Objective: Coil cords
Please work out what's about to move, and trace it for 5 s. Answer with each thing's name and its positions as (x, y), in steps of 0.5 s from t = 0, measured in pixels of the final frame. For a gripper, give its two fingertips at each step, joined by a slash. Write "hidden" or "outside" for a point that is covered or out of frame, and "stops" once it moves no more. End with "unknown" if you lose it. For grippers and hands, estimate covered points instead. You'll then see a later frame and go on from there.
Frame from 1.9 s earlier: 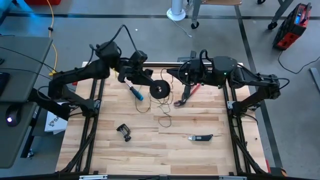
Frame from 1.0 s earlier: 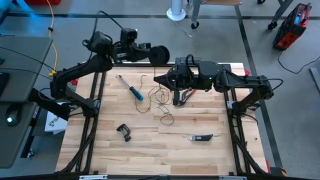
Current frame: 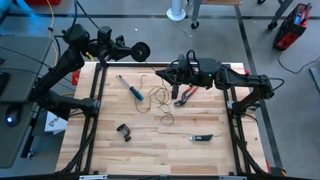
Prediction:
black wire spool: (141, 52) (137, 46) (137, 48) (137, 48) (135, 48) (134, 49) (133, 58) (146, 81) (161, 91) (161, 82) (154, 59)
robot's left gripper: (133, 49)/(133, 49) (131, 47)/(131, 47) (131, 49)/(131, 49) (132, 50)/(132, 50) (132, 49)/(132, 49) (127, 48)/(127, 48) (128, 59)/(128, 59) (143, 81)/(143, 81) (161, 88)/(161, 88) (160, 77)/(160, 77) (148, 57)/(148, 57)
robot's right gripper: (156, 75)/(156, 75) (157, 79)/(159, 73) (141, 78)/(144, 72) (136, 79)/(138, 74) (136, 77)/(137, 75) (146, 87)/(146, 87) (162, 83)/(162, 83) (167, 74)/(167, 74) (166, 73)/(166, 73) (151, 82)/(151, 82) (155, 81)/(155, 81)

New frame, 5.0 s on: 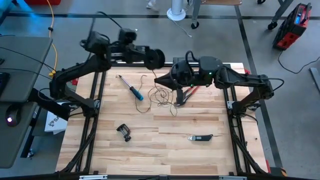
black wire spool: (154, 59) (148, 47) (139, 46) (132, 49) stops
robot's left gripper: (148, 57)/(148, 57) (143, 42)/(143, 42) (130, 47)/(130, 47) (127, 52)/(127, 52) (128, 52)/(128, 52) (128, 50)/(128, 50) stops
robot's right gripper: (155, 81)/(155, 81) (157, 81)/(157, 81) (159, 86)/(159, 83) (144, 83)/(147, 76) (140, 79)/(143, 72) (140, 75)/(144, 68) (140, 75)/(144, 70) (139, 76)/(142, 71) (140, 71)/(142, 68) stops

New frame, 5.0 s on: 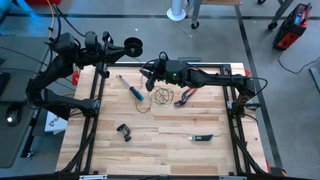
black wire spool: (133, 48) (133, 48) (131, 44) (134, 57) (141, 71) (154, 86) (163, 87) (163, 76) (160, 64) (157, 53) (151, 51)
robot's left gripper: (129, 50)/(129, 50) (129, 50)/(129, 50) (127, 45)/(127, 45) (129, 58)/(129, 58) (134, 66)/(134, 66) (152, 87)/(152, 87) (160, 83)/(160, 83) (160, 68)/(160, 68) (153, 50)/(153, 50) (150, 49)/(150, 49) (142, 52)/(142, 52)
robot's right gripper: (140, 70)/(143, 67) (141, 68)/(142, 68) (146, 76)/(146, 76) (161, 77)/(161, 77) (169, 73)/(169, 73) (168, 72)/(168, 72) (160, 78)/(160, 78) (156, 78)/(156, 78) (156, 79)/(156, 79) (162, 87)/(166, 80) (167, 83)/(169, 78)

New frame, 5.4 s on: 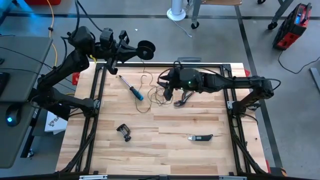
black wire spool: (146, 51) (147, 50) (149, 49) (149, 49) (149, 49) (148, 55) (146, 65) (144, 75) (146, 62) (147, 53) (149, 58)
robot's left gripper: (140, 52)/(140, 52) (143, 47)/(143, 47) (144, 49)/(144, 49) (144, 51)/(144, 51) (144, 51)/(144, 51) (142, 51)/(142, 51) (130, 62)/(130, 62) (141, 73)/(141, 73) (145, 60)/(145, 60) (140, 50)/(140, 50) (143, 57)/(143, 57)
robot's right gripper: (157, 82)/(160, 78) (156, 78)/(157, 73) (154, 77)/(155, 72) (152, 78)/(153, 73) (152, 76)/(152, 76) (158, 82)/(158, 82) (166, 79)/(166, 79) (170, 72)/(170, 72) (172, 73)/(172, 73) (170, 80)/(170, 80) (170, 78)/(170, 78)

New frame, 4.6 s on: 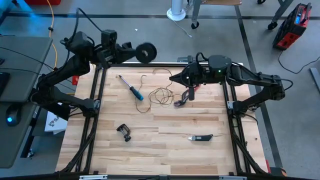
black wire spool: (146, 53) (147, 55) (141, 46) (143, 52) (143, 52) (142, 53) (142, 57) (139, 76) (154, 90) (165, 84) (164, 62)
thin yellowish wire: (160, 91) (159, 92) (157, 94) (154, 95) (153, 95) (153, 95) (152, 95) (155, 95) stops
robot's left gripper: (141, 53)/(141, 53) (141, 53)/(141, 53) (135, 45)/(135, 45) (139, 54)/(139, 54) (145, 59)/(145, 59) (145, 58)/(145, 58) (135, 58)/(135, 58) (133, 75)/(133, 75) (150, 90)/(150, 90) (162, 82)/(162, 82) (159, 57)/(159, 57)
robot's right gripper: (170, 78)/(170, 78) (171, 81)/(171, 81) (169, 96)/(170, 90) (148, 72)/(150, 65) (146, 77)/(147, 69) (146, 75)/(146, 75) (150, 87)/(150, 87) (160, 79)/(160, 79) (159, 75)/(159, 75) (159, 78)/(159, 78) (159, 79)/(159, 79)

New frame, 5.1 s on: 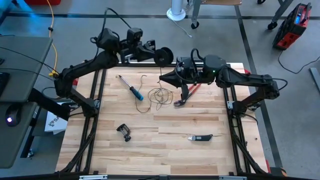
black wire spool: (163, 57) (148, 53) (142, 50) (142, 50) (142, 50) (142, 50) (149, 66) (156, 81) (160, 74) (157, 64) (146, 51)
robot's left gripper: (157, 55)/(157, 55) (142, 54)/(142, 54) (135, 49)/(135, 49) (136, 49)/(136, 49) (136, 49)/(136, 49) (137, 48)/(137, 48) (142, 65)/(142, 65) (155, 82)/(155, 82) (157, 76)/(157, 76) (152, 58)/(152, 58) (138, 48)/(138, 48)
robot's right gripper: (159, 79)/(159, 79) (160, 78)/(160, 74) (147, 77)/(150, 70) (144, 76)/(146, 70) (147, 75)/(147, 75) (163, 81)/(163, 81) (177, 68)/(177, 68) (172, 67)/(172, 67) (159, 75)/(159, 75) (153, 80)/(153, 80) (159, 77)/(159, 77)

